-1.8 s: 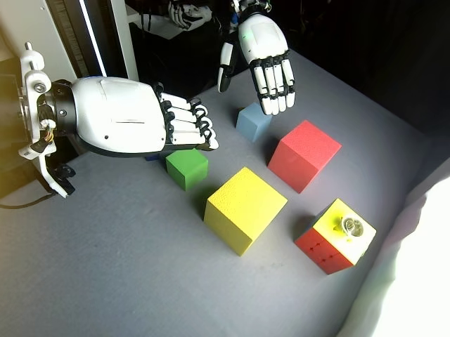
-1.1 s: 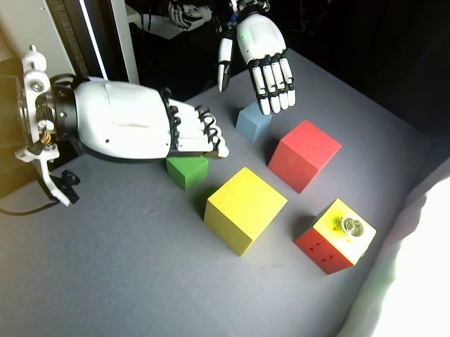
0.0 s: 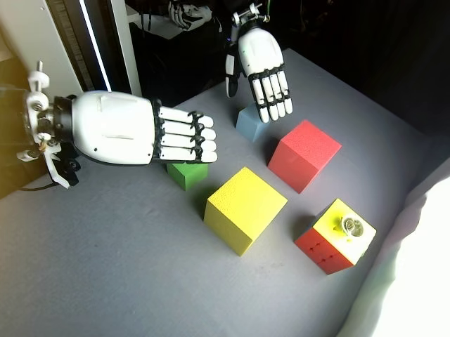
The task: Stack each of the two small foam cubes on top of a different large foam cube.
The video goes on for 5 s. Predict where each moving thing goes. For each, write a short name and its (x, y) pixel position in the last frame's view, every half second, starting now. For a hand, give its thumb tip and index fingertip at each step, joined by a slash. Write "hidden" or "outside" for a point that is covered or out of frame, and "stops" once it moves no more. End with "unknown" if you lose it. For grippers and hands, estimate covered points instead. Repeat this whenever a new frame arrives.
small green foam cube: (187, 168) (187, 168) (187, 168) (187, 168) (187, 168) hidden (180, 166) (194, 154) (224, 131) (254, 137) (265, 165)
small light blue foam cube: (254, 122) (254, 122) (254, 122) (254, 122) (254, 122) (252, 121) (250, 119) (253, 111) hidden hidden (282, 104)
left robot hand: (153, 123)/(212, 122) (165, 136)/(220, 137) (174, 146)/(227, 149) (178, 152)/(231, 156) (179, 154)/(232, 160) (178, 155)/(212, 162) (176, 153)/(205, 160) (188, 138)/(218, 142) (217, 111)/(250, 111) (247, 114)/(285, 116) (258, 142)/(297, 141)
right robot hand: (231, 95)/(266, 121) (231, 103)/(266, 129) (232, 109)/(266, 135) (234, 111)/(266, 137) (236, 112)/(266, 138) (241, 110)/(263, 136) (241, 108)/(259, 133) (244, 99)/(263, 125) (246, 85)/(271, 113) (251, 78)/(281, 105) (266, 88)/(295, 113)

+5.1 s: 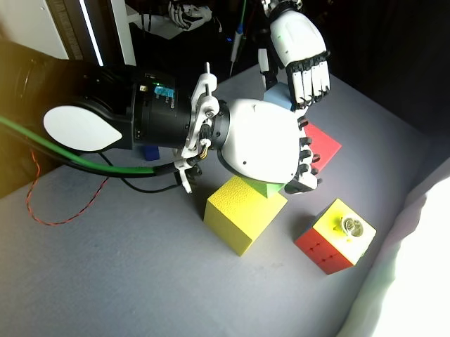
small green foam cube: (266, 171) (255, 183) (256, 185) (255, 185) (255, 185) (255, 185) (255, 186) (256, 186) stops
small light blue foam cube: (282, 104) (292, 115) (306, 120) (314, 129) (319, 130) (320, 130) (317, 130) (312, 130) (307, 132) stops
left robot hand: (259, 148)/(298, 146) (248, 162)/(286, 158) (250, 164)/(288, 159) (249, 164)/(288, 161) (249, 164)/(288, 161) (248, 165)/(287, 163) (248, 164)/(289, 163) (246, 163)/(293, 162) (245, 162)/(298, 163) (242, 162)/(301, 164) (243, 157)/(322, 173)
right robot hand: (270, 91)/(298, 115) (282, 100)/(307, 130) (296, 105)/(322, 135) (304, 114)/(329, 145) (308, 116)/(335, 145) (309, 116)/(337, 145) (305, 118)/(337, 147) (297, 123)/(337, 150) (285, 124)/(336, 152) (280, 125)/(335, 153) (276, 124)/(336, 153)

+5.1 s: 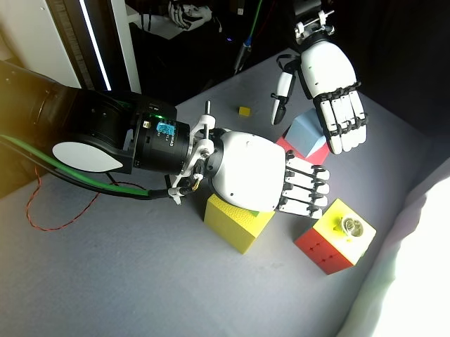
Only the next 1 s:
left robot hand: (243, 156)/(328, 175) (258, 108)/(349, 161) (205, 89)/(292, 117)
right robot hand: (275, 124)/(336, 153) (259, 112)/(331, 145) (249, 96)/(324, 134)

